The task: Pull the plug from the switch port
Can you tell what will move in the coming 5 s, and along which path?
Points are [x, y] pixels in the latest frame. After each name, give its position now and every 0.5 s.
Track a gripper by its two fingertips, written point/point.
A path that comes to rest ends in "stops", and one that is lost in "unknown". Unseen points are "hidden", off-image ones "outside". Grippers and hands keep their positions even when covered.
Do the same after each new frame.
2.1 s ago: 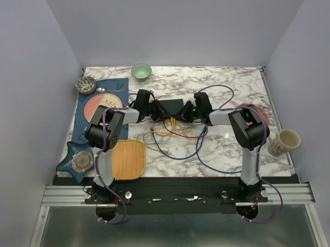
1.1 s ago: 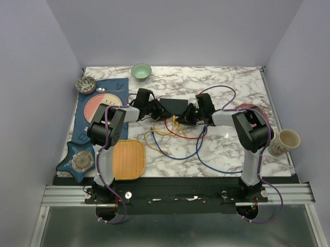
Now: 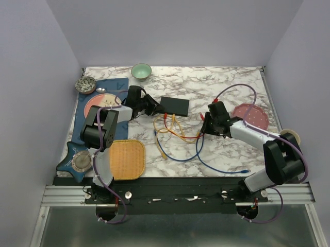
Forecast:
black network switch: [174, 106] [174, 106] [173, 106] [175, 105] [180, 105] [181, 105] stops
red ethernet cable: [186, 131] [186, 131] [187, 131] [188, 131] [195, 130] [196, 130] stops
yellow ethernet cable: [168, 125] [168, 125] [168, 125] [170, 124] [177, 124] [178, 124] stops
robot's left gripper: [164, 109]/[165, 107] [163, 109]/[164, 108] [157, 104]/[158, 102] [157, 111]/[158, 109] [163, 116]/[164, 115] [165, 101]/[166, 100] [178, 106]/[179, 104] [176, 107]/[177, 106] [176, 107]/[177, 106] [175, 112]/[176, 111] [177, 118]/[178, 117]
robot's right gripper: [202, 130]/[207, 131] [189, 112]/[195, 113] [178, 119]/[182, 121] [179, 117]/[182, 118] [182, 114]/[186, 116] [183, 115]/[187, 118] [184, 115]/[186, 118] [183, 114]/[185, 116] [184, 114]/[184, 115] [185, 116]/[185, 117] [185, 117]/[185, 118]

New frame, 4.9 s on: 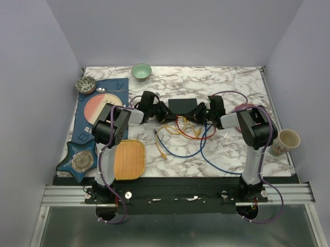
yellow ethernet cable: [179, 126] [179, 127] [177, 132] [180, 134] [182, 136] stops
blue ethernet cable: [184, 145] [184, 145] [184, 145] [186, 146] [189, 147] stops
blue ethernet cable: [217, 155] [217, 155] [217, 155] [219, 156] [222, 156] stops
robot's left gripper: [176, 118]/[177, 117] [177, 118]/[178, 117] [170, 110]/[171, 109] [169, 112]/[170, 110] [166, 109]/[167, 108] [172, 115]/[173, 114] [169, 119]/[176, 112] [171, 118]/[176, 112] [172, 119]/[176, 115] [174, 117]/[176, 114] [174, 116]/[176, 113]
robot's right gripper: [184, 117]/[185, 118] [185, 118]/[185, 119] [183, 124]/[183, 124] [196, 130]/[197, 131] [197, 117]/[203, 119] [186, 105]/[186, 105] [184, 110]/[184, 110] stops

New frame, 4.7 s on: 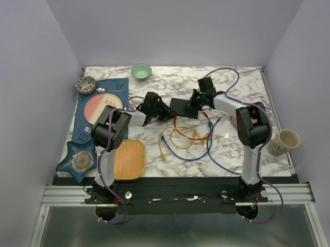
red ethernet cable: [195, 131] [195, 131] [195, 131] [195, 131] [195, 131] [192, 132] [186, 133] stops
robot's left gripper: [175, 115]/[176, 113] [174, 116]/[176, 114] [175, 115]/[175, 115] [175, 115]/[175, 115] [175, 116]/[175, 116] [172, 122]/[172, 122] [157, 120]/[157, 120] [149, 129]/[159, 123] [145, 114]/[156, 106] [144, 130]/[155, 122] [144, 134]/[154, 126]
robot's right gripper: [185, 109]/[185, 109] [185, 109]/[185, 109] [185, 109]/[185, 109] [184, 115]/[184, 115] [179, 120]/[179, 120] [178, 117]/[178, 117] [187, 107]/[193, 109] [196, 127]/[206, 130] [200, 108]/[209, 113] [199, 133]/[213, 137] [187, 139]/[202, 141]

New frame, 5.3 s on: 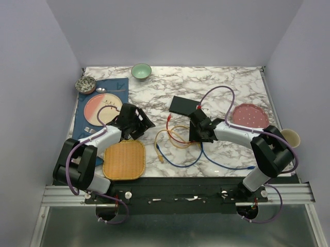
black network switch: [185, 107] [185, 107] [185, 107] [185, 107] [185, 107] [185, 107] [185, 107] [179, 108] [173, 109] [166, 112] [167, 121]
red ethernet cable: [186, 134] [182, 144] [201, 131] [223, 119] [235, 119] stops
yellow ethernet cable: [172, 140] [177, 151] [193, 138] [212, 126] [219, 126] stops
yellow ethernet cable: [183, 137] [186, 137] [202, 116] [224, 115] [232, 116] stops
blue ethernet cable: [184, 153] [179, 154] [195, 137] [212, 130] [222, 130] stops
blue ethernet cable: [218, 153] [217, 151] [233, 144] [245, 143] [250, 144] stops
robot's left gripper: [144, 134]/[155, 125] [144, 135]/[154, 127] [145, 134]/[155, 126] [146, 135]/[156, 126] [146, 135]/[156, 127] [148, 129]/[158, 120] [160, 102]/[163, 100] [162, 104]/[164, 103] [163, 106]/[164, 105] [149, 114]/[151, 112] [152, 128]/[154, 127]
robot's right gripper: [192, 140]/[201, 140] [198, 140]/[198, 140] [217, 120]/[217, 120] [246, 113]/[246, 113] [248, 113]/[257, 121] [209, 92]/[210, 93] [201, 104]/[201, 104] [203, 112]/[203, 112] [194, 109]/[194, 109] [180, 115]/[180, 115] [184, 135]/[184, 135]

